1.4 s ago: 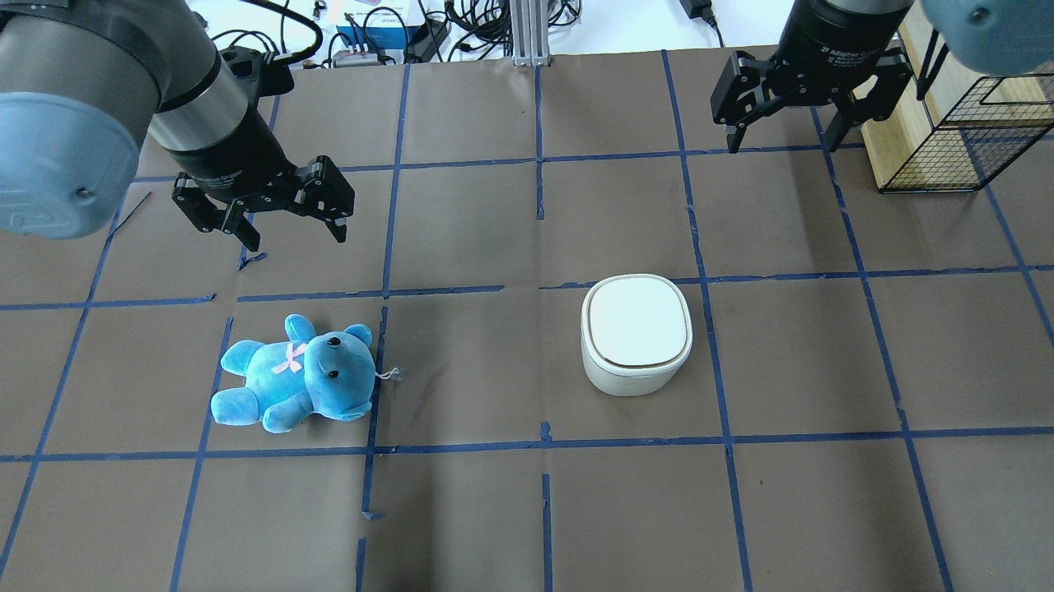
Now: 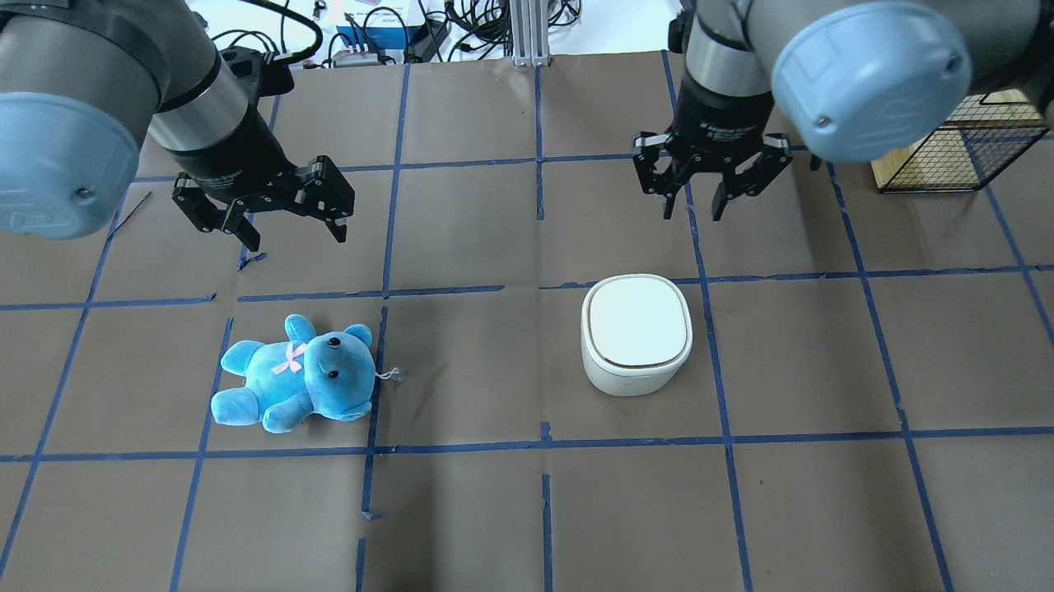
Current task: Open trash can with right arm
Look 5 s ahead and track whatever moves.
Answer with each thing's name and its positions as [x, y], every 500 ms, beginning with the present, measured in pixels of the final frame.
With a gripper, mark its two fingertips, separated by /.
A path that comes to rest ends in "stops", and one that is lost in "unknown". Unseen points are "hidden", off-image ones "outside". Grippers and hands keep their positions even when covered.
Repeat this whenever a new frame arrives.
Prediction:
robot's right gripper: [674, 201]/[737, 202] [644, 297]/[644, 297] [640, 312]/[641, 311] [643, 316]/[643, 316] [646, 325]/[647, 325] [645, 327]/[646, 327] [647, 312]/[648, 312] [659, 294]/[659, 294] [695, 257]/[695, 257] [735, 213]/[751, 212] [729, 196]/[817, 191]

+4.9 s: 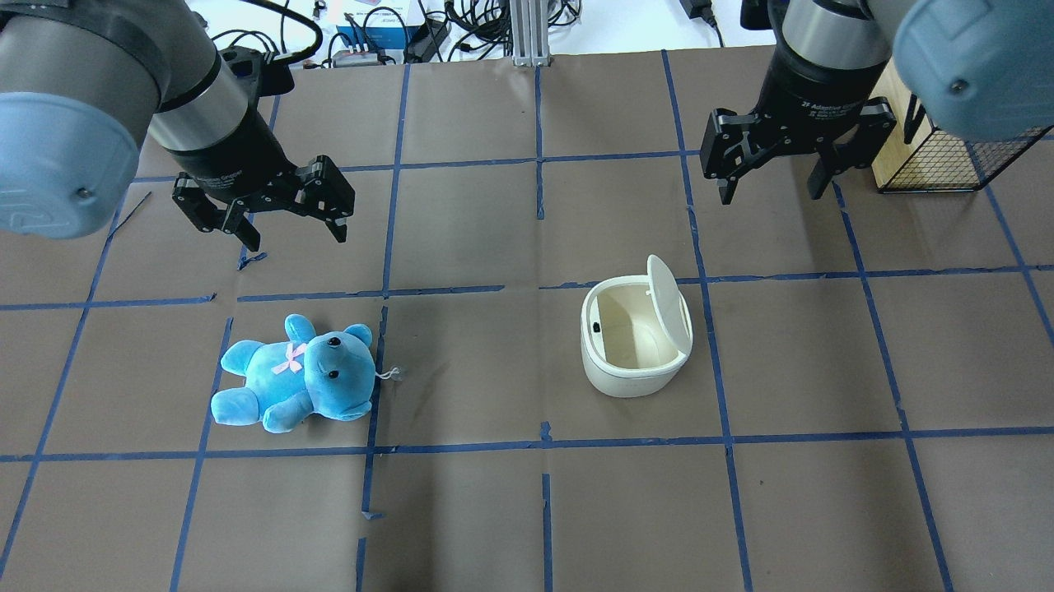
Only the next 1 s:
robot's right gripper: [732, 199]/[799, 196] [728, 183]/[819, 177] [721, 172]/[812, 168]

